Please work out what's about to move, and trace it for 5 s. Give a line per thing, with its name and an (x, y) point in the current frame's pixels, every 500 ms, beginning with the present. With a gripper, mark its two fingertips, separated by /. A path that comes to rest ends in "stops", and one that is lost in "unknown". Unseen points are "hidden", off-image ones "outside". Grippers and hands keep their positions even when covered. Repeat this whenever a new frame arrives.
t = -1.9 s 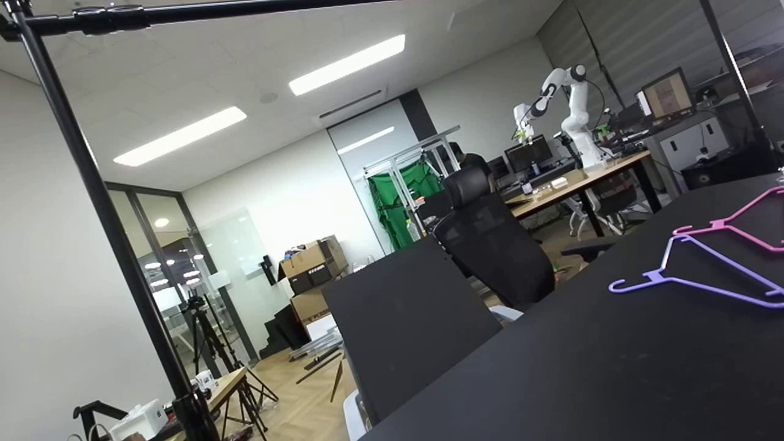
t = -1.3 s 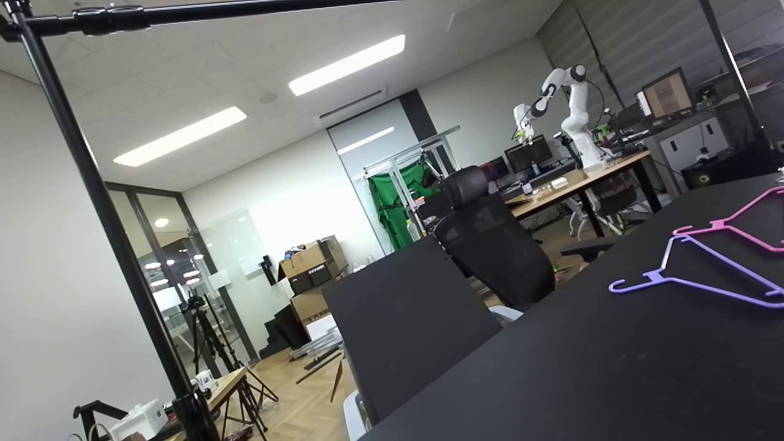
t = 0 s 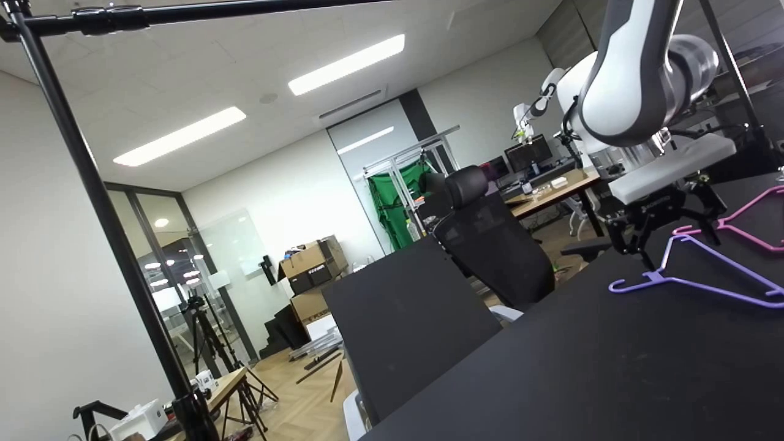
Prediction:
purple clothes hanger: (704, 274) (704, 274) (704, 274) (712, 273) (719, 272) (695, 266) (634, 221) (599, 130) (582, 15) (600, 8) (600, 22)
black robot gripper: (653, 269)/(718, 244) (663, 292)/(729, 267) (673, 314)/(740, 290) (692, 308)/(737, 292) (711, 303)/(735, 294) (698, 282)/(710, 277) (649, 222)/(661, 216) (627, 184)/(639, 176) outside outside outside

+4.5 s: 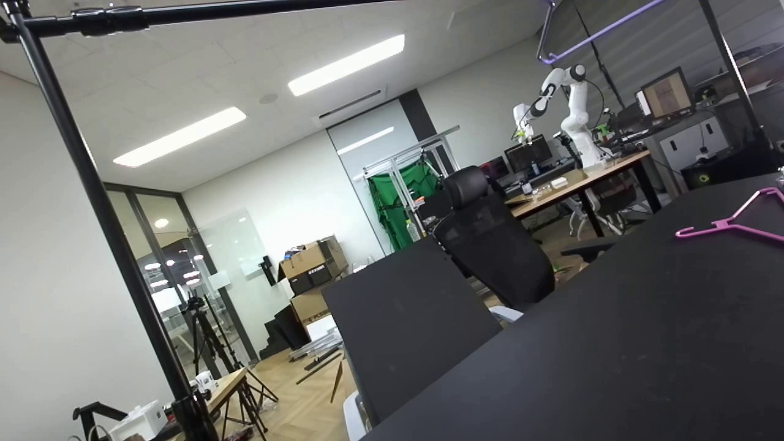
purple clothes hanger: (600, 7) (600, 21) (600, 22) (600, 22) (596, 22) (563, 19) (532, 16) (506, 9) (494, 9) stops

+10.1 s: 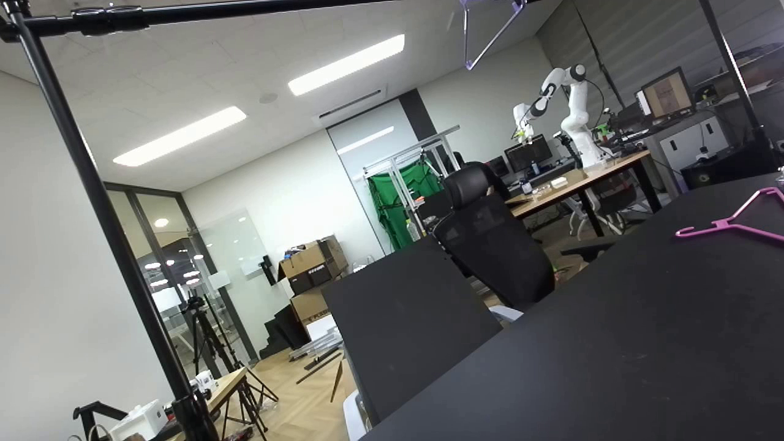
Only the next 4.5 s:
purple clothes hanger: (488, 15) (490, 16) (492, 17) (493, 19) (490, 20) (482, 20) (484, 26) (493, 25) (499, 27) (499, 34)
black robot gripper: outside outside outside (502, 3)/(504, 0) (496, 5)/(499, 0) (487, 6)/(489, 2) (489, 12)/(490, 6) (488, 14)/(487, 2) (488, 10)/(485, 0) outside

